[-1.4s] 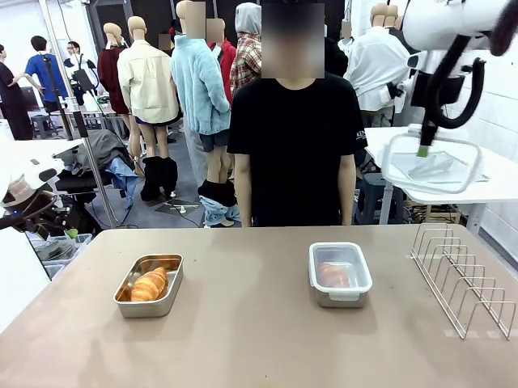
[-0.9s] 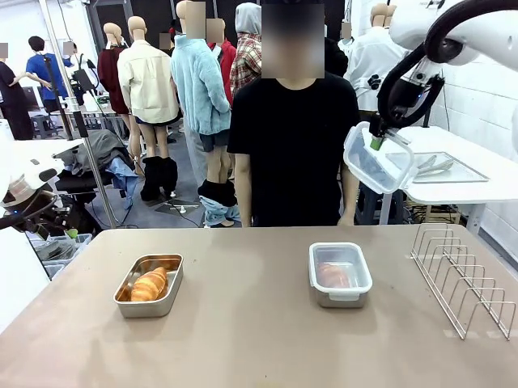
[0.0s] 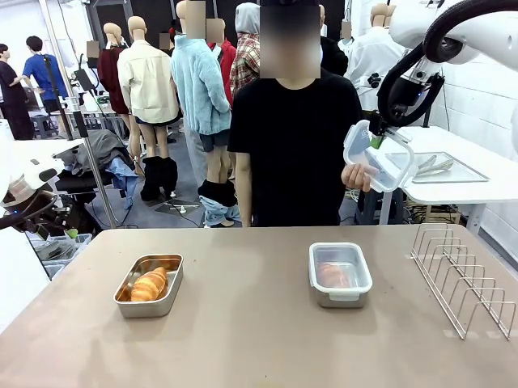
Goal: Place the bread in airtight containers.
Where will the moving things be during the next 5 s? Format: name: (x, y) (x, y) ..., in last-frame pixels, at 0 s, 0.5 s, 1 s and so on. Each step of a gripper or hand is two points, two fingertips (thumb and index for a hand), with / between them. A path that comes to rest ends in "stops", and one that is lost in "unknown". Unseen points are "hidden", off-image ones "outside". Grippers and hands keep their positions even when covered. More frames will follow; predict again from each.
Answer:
clear plastic lid with white rim: (379, 157) (364, 159) (350, 161) (329, 161) (313, 165) (308, 167) (298, 171) (288, 175) (244, 185) (180, 218) (153, 255)
hand on the left: outside outside outside outside outside outside outside (265, 170)/(274, 170) (222, 184)/(228, 183) (157, 219)/(149, 224) (132, 256)/(113, 264)
hand on the right: (376, 171)/(358, 164) (362, 170)/(347, 164) (348, 170)/(336, 165) (332, 167)/(320, 164) (316, 159)/(305, 166) (313, 160)/(303, 169) (312, 167)/(305, 179) (312, 173)/(307, 190) (274, 180)/(267, 196) (208, 217)/(211, 227) (177, 250)/(186, 261)
robot's right gripper: (375, 148)/(373, 148) (375, 148)/(373, 148) (379, 144)/(371, 144) (400, 137)/(387, 140) (412, 143)/(408, 150) stops

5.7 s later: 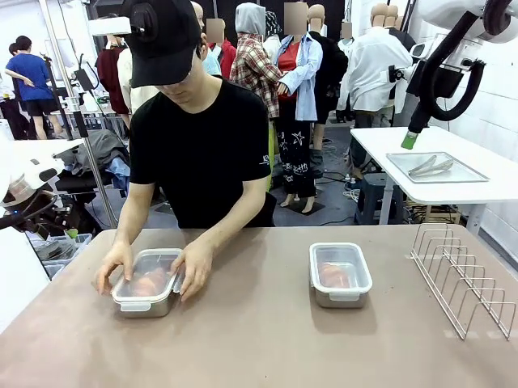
hand on the left: (129, 279)/(101, 293) (133, 280)/(123, 293) (130, 283)/(116, 295) (126, 286)/(114, 302) (134, 291)/(124, 308) (142, 295)/(135, 313) (155, 272)/(145, 288) (168, 243)/(156, 254) (181, 213)/(166, 221) outside outside
hand on the right: (172, 271)/(180, 293) (166, 273)/(158, 289) (165, 276)/(156, 285) (164, 283)/(159, 293) (158, 272)/(155, 281) (151, 262)/(151, 268) (179, 245)/(179, 251) (216, 227)/(215, 233) (253, 209)/(250, 215) outside outside

